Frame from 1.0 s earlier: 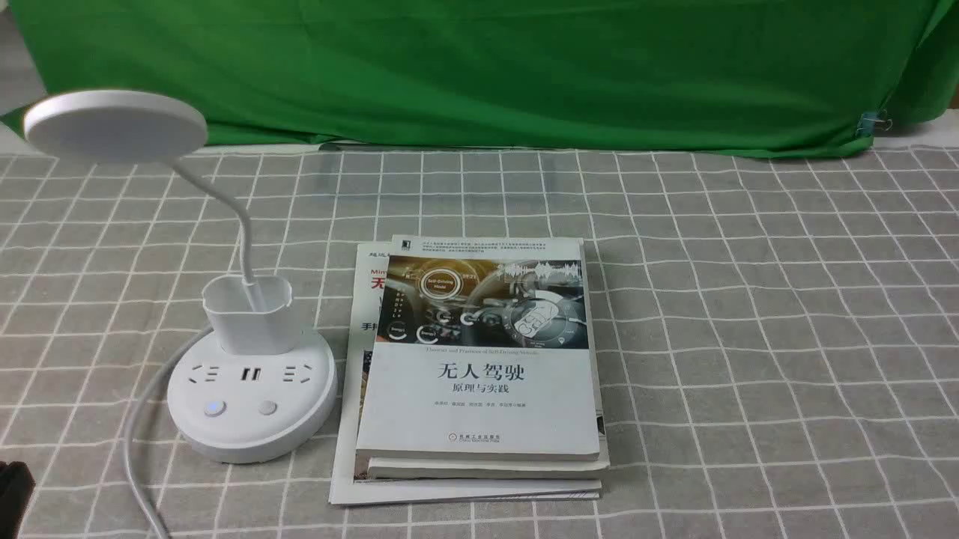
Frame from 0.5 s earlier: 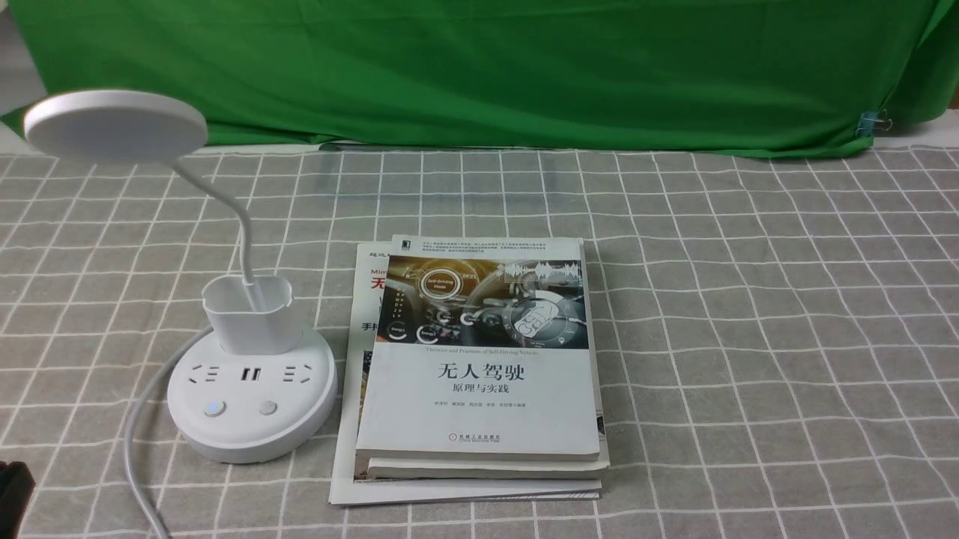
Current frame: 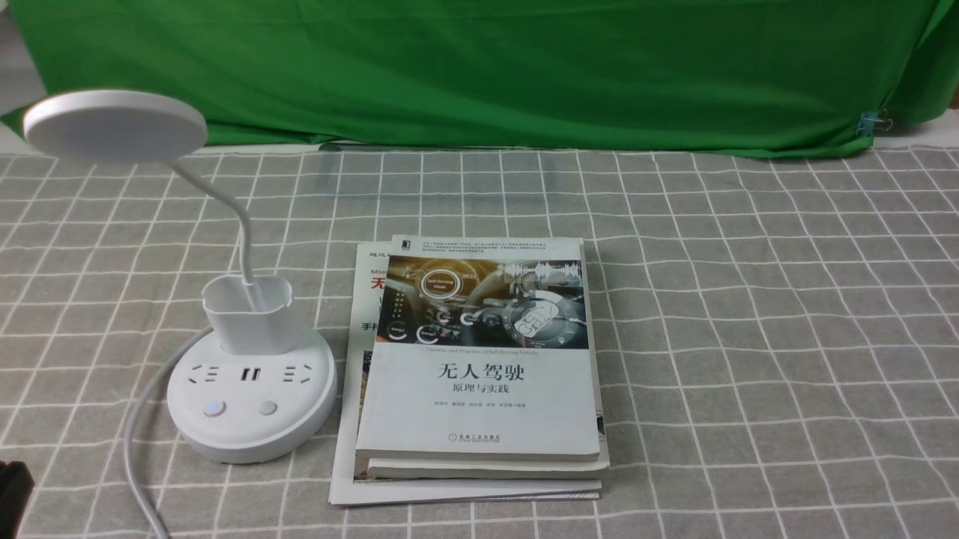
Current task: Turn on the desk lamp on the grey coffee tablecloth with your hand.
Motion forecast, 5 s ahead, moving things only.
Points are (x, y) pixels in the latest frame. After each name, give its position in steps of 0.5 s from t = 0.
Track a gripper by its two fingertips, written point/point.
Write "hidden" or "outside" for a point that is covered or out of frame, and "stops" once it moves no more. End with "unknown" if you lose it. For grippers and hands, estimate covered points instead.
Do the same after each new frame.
robot's left gripper: (6, 479)/(10, 479) outside outside outside (165, 408)/(167, 407) (251, 407)/(254, 407) (260, 389)/(263, 389) (266, 398)/(268, 398) (238, 380)/(240, 380) (149, 445)/(152, 445) (14, 445)/(17, 446)

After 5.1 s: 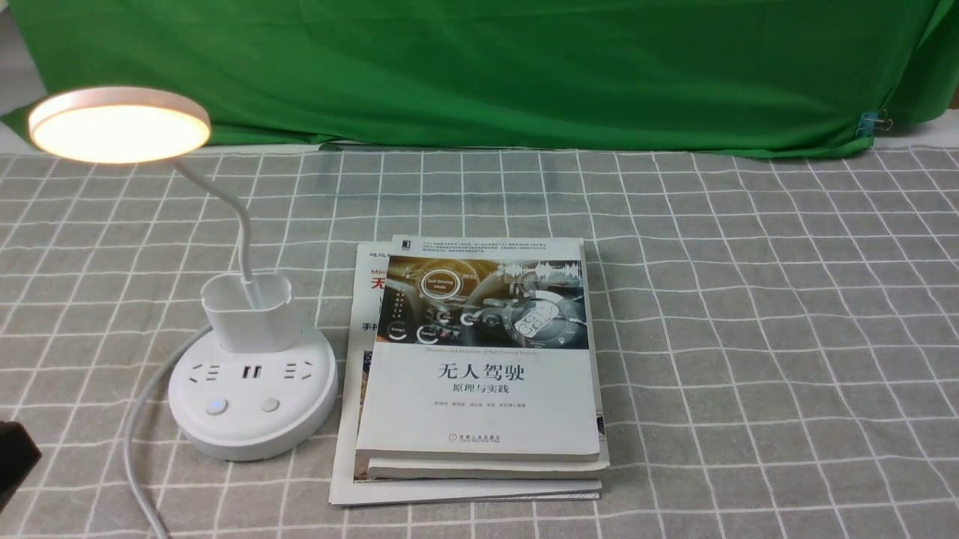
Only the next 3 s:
robot's left gripper: (14, 447)/(17, 448) (15, 447)/(18, 448) (6, 447)/(10, 447) (27, 481)/(32, 481) stops

